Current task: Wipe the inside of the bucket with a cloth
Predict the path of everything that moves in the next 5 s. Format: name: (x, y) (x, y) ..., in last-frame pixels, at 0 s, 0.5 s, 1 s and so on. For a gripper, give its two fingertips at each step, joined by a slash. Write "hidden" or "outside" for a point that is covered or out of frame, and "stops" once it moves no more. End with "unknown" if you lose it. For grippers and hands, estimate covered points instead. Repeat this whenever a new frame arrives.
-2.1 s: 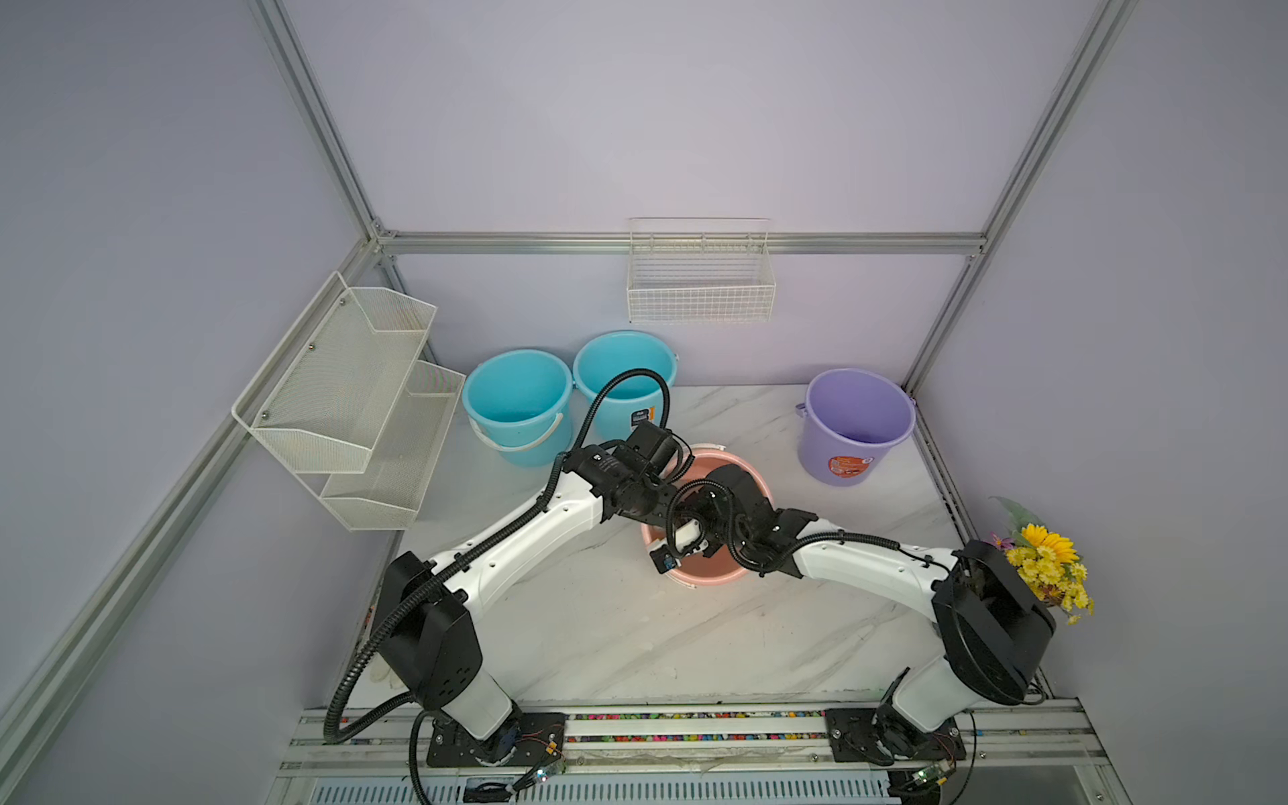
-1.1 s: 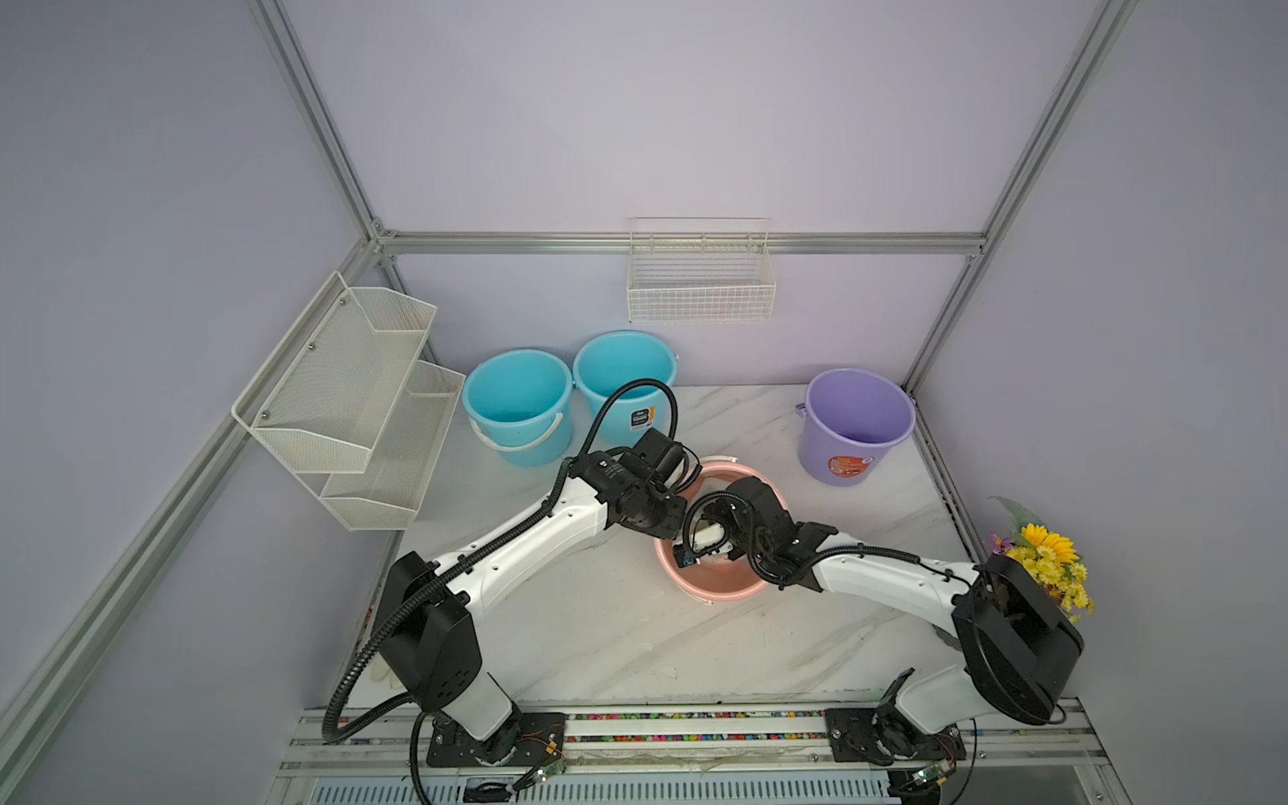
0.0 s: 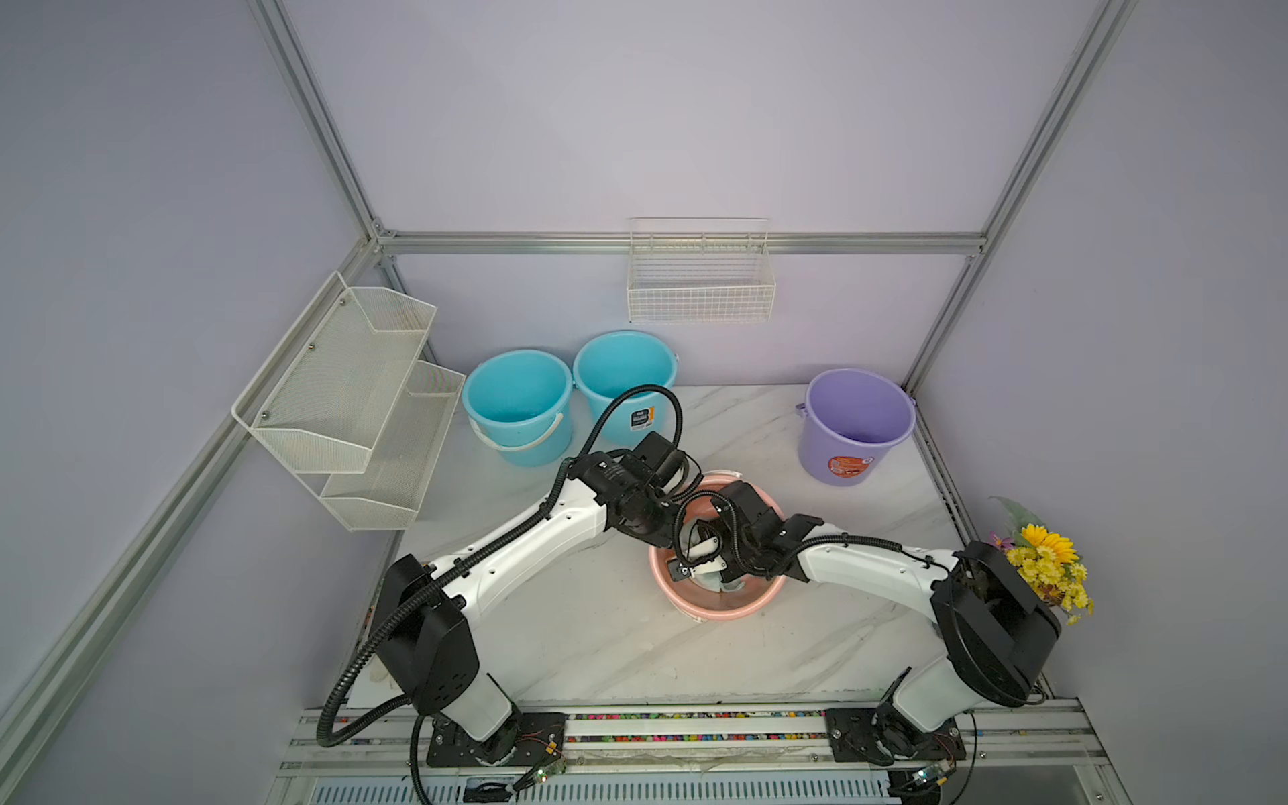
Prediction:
robot's right gripper: (697, 552)/(697, 550) (692, 508)/(692, 507) (720, 526)/(719, 525) (715, 570)/(714, 568) (691, 531)/(691, 529) (705, 508)/(705, 506) (722, 555)/(721, 554) (705, 556)/(704, 554) (692, 524)/(692, 522) (704, 510)/(703, 509) (724, 548)/(723, 546)

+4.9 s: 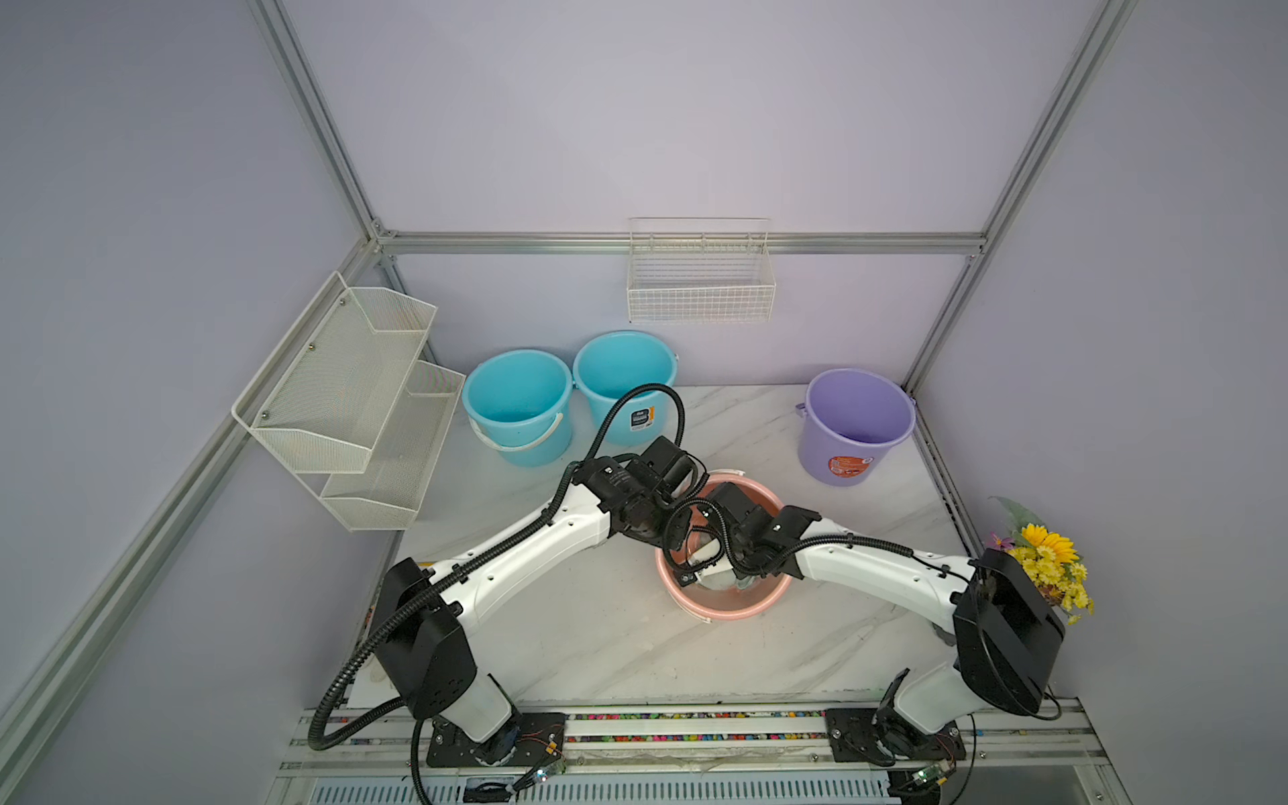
pale green cloth: (727, 570) (721, 570) (710, 555) (726, 573) (725, 571) (727, 576) (725, 582) (718, 565) (714, 531) (714, 506) (710, 520)
robot's right gripper: (724, 541)/(723, 539) (700, 541)/(699, 539) (706, 513)/(705, 511) (735, 556)/(734, 554) (706, 530)/(705, 528) (729, 526)/(727, 524) (724, 580)/(722, 578) (695, 527)/(694, 525) (709, 510)/(708, 509) (713, 484)/(712, 483) (714, 507)/(713, 506)

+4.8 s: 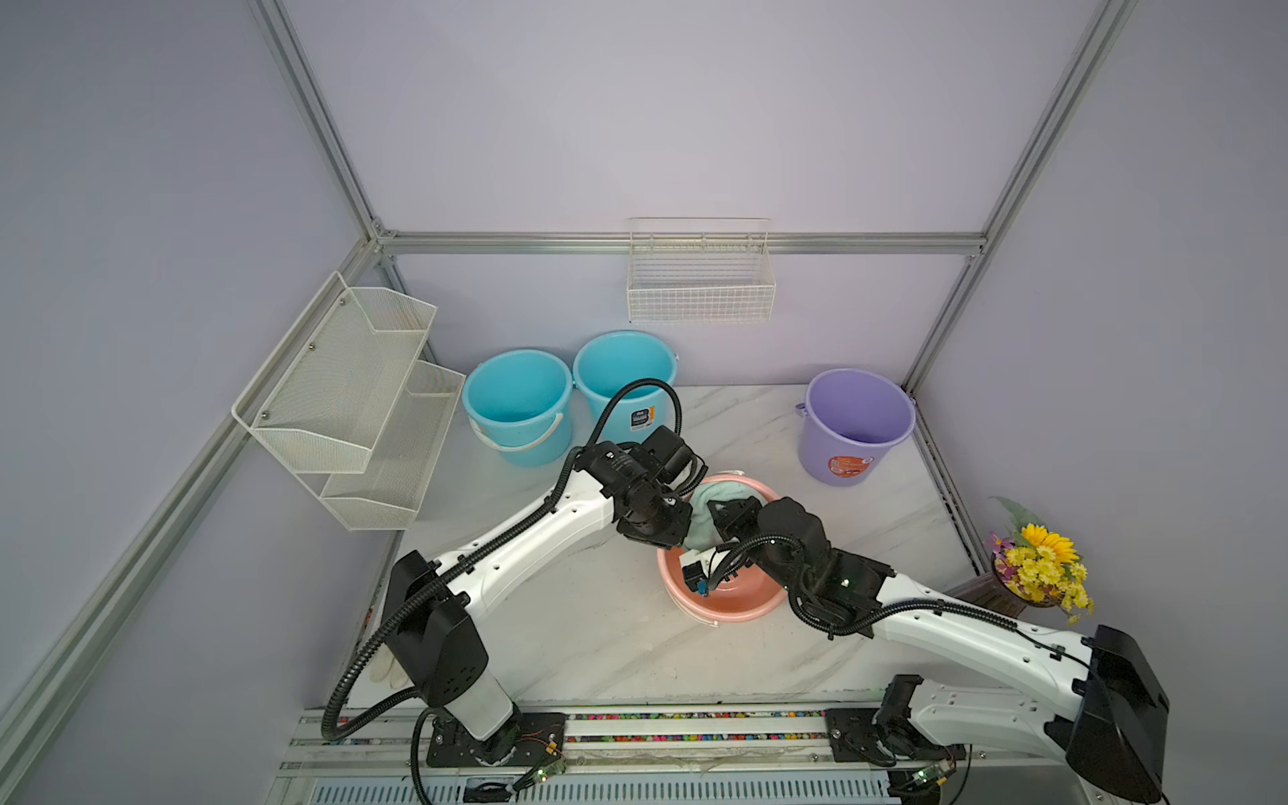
pale green cloth: (712, 517) (706, 525) (706, 524) (706, 523) (709, 529) (708, 547) (708, 563) (714, 562) (712, 568) stops
robot's right gripper: (712, 502)/(711, 501) (707, 508)/(706, 507) (702, 527)/(701, 526) (704, 519)/(703, 517) (721, 495)/(721, 493) (714, 512)/(713, 510) (706, 522)/(705, 520) (713, 520)/(711, 518) (735, 534)/(734, 532) (724, 552)/(723, 550) (716, 553)/(715, 551)

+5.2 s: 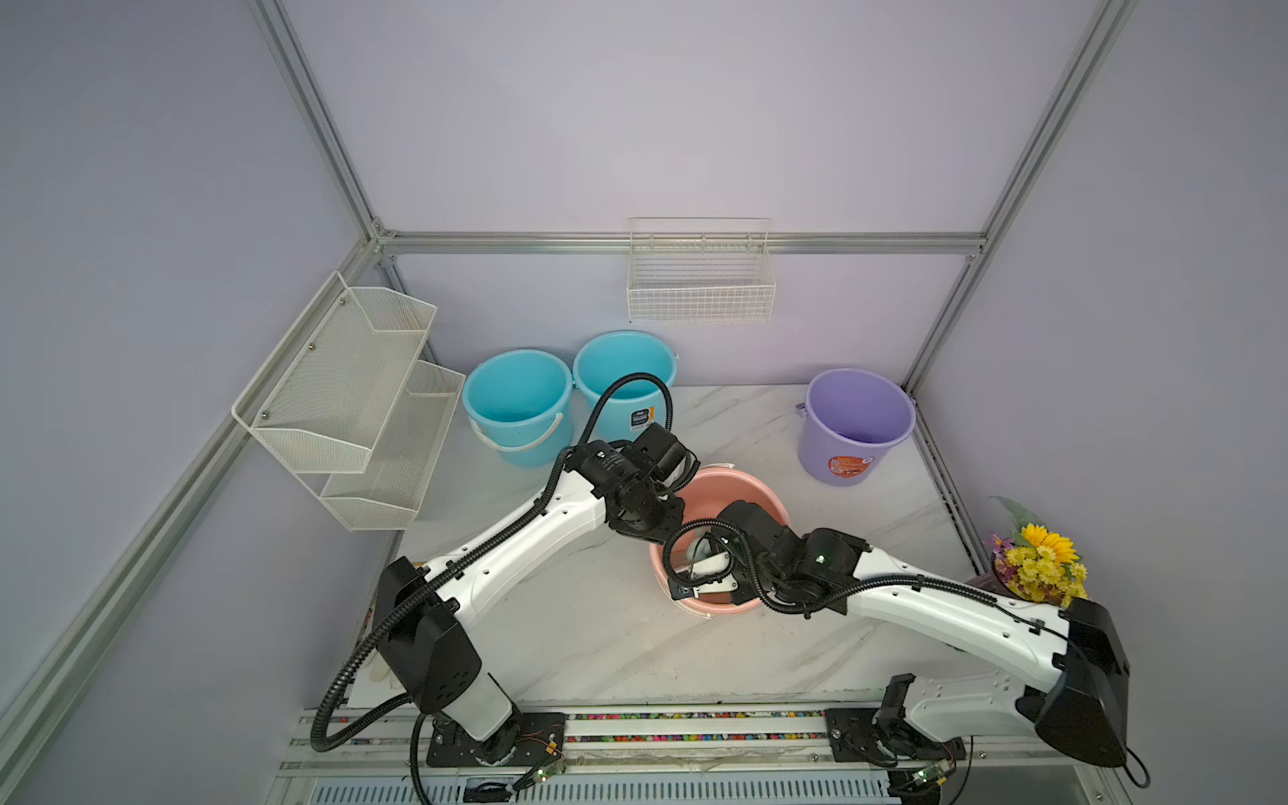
pale green cloth: (717, 576) (706, 543) (714, 556) (709, 567) (704, 565) (696, 559) (693, 554) (707, 558) (731, 556) (721, 557) (701, 544)
robot's right gripper: (713, 559)/(712, 557) (723, 517)/(724, 515) (731, 541)/(733, 540) (728, 558)/(731, 557) (717, 559)/(720, 559) (708, 557)/(710, 556) (718, 563)/(720, 562) (724, 559)/(726, 559) (746, 535)/(748, 535) (745, 547)/(747, 546) (724, 538)/(726, 537)

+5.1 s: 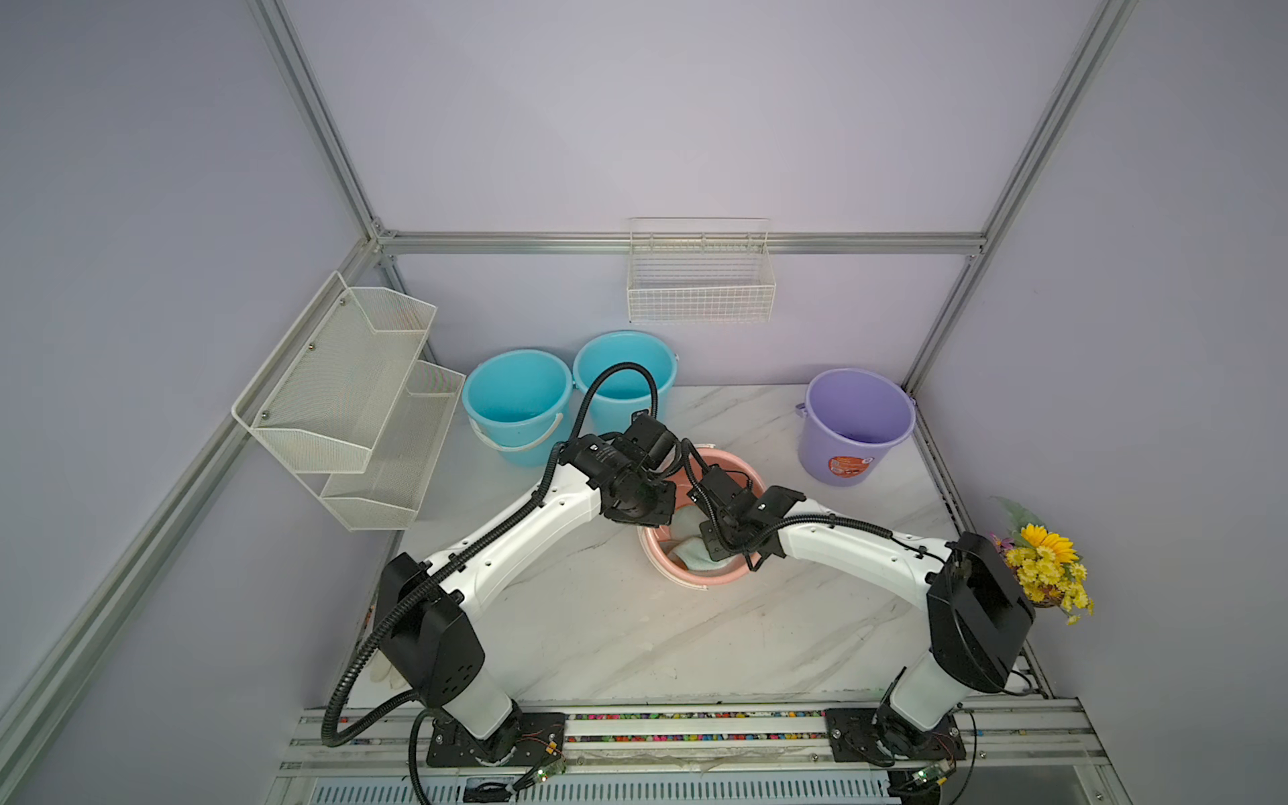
pink bucket: (704, 517) (716, 523) (720, 527) (717, 526) (721, 528) stops
pale green cloth: (698, 541) (706, 547) (706, 551) (696, 550) (695, 553) (691, 549) (696, 545) (707, 527) (718, 510) (756, 553) (714, 563)
robot's right gripper: (722, 537)/(724, 536) (717, 537)/(720, 536) (723, 549)/(726, 548) (708, 547)/(710, 547) (692, 545)/(694, 545) (681, 547)/(682, 547) (690, 543)/(692, 543) (687, 504)/(688, 503) (714, 467)/(716, 465) (752, 515)/(753, 513) (706, 570)/(707, 568)

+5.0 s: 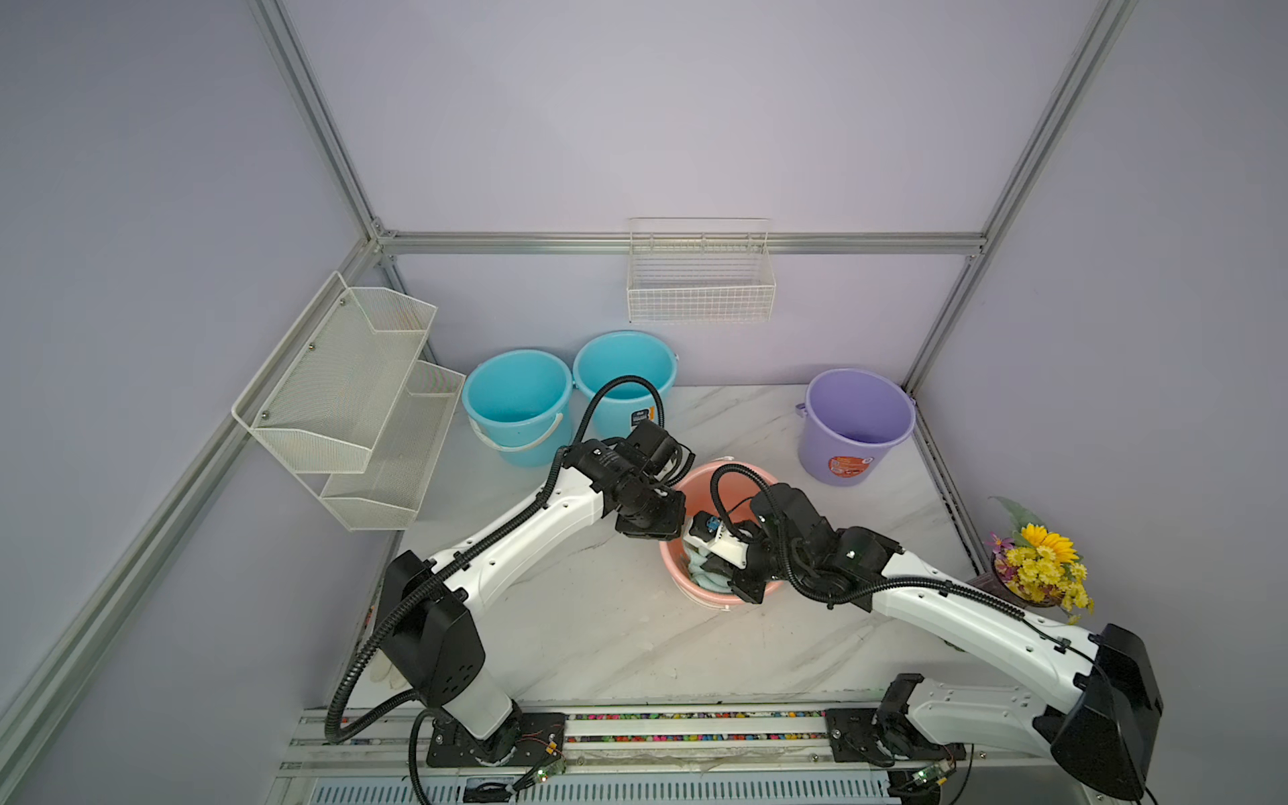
pale green cloth: (710, 563) (700, 529) (741, 513) (747, 549) (715, 539) (725, 517) (747, 543) (707, 543) (703, 519) (721, 494) (755, 531)
robot's right gripper: (702, 568)/(703, 565) (693, 493)/(694, 491) (741, 466)/(743, 464) (742, 536)/(743, 534) (699, 529)/(700, 527) (728, 467)/(729, 465) (755, 526)/(756, 523) (707, 572)/(708, 569) (693, 484)/(695, 482) (742, 462)/(743, 460) (766, 527)/(767, 524)

